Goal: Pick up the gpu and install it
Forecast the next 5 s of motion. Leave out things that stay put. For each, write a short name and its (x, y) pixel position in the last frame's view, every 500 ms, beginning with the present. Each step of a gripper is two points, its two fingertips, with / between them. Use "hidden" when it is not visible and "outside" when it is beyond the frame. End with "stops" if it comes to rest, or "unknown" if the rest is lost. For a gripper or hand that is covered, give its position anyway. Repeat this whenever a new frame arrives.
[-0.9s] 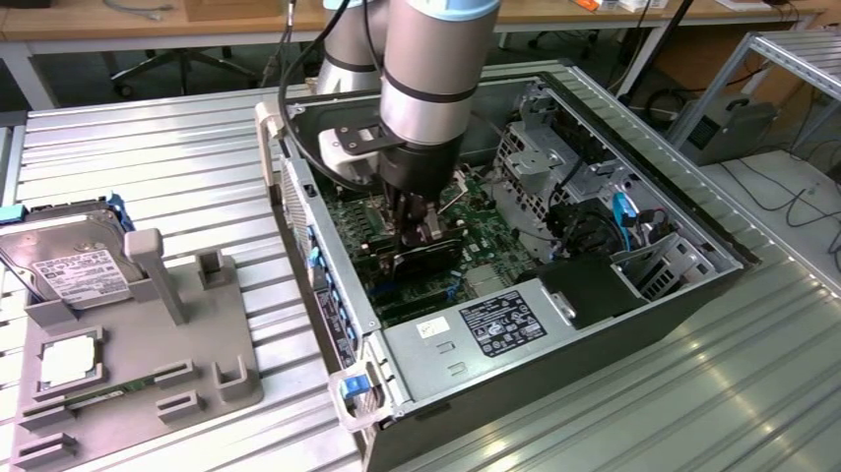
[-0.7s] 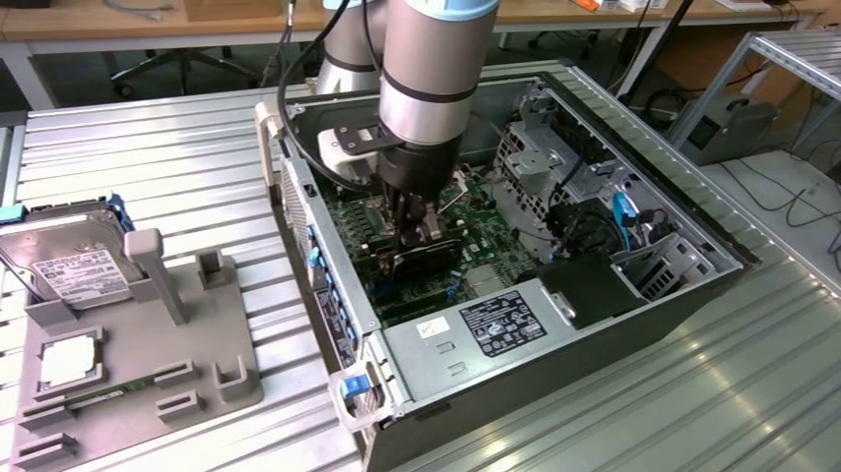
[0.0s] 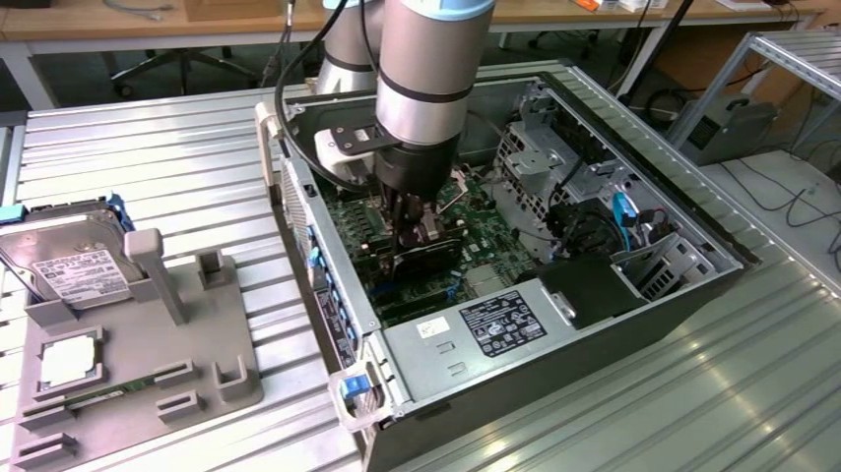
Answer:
gripper: (397, 248)/(398, 249) (397, 248)/(398, 249) (397, 248)/(398, 248) (398, 246)/(398, 246) (398, 244)/(398, 244) (399, 242)/(399, 242) (400, 239)/(400, 239) (400, 237)/(401, 238) (401, 237)/(401, 237) (403, 236)/(403, 237) (410, 235)/(410, 235)

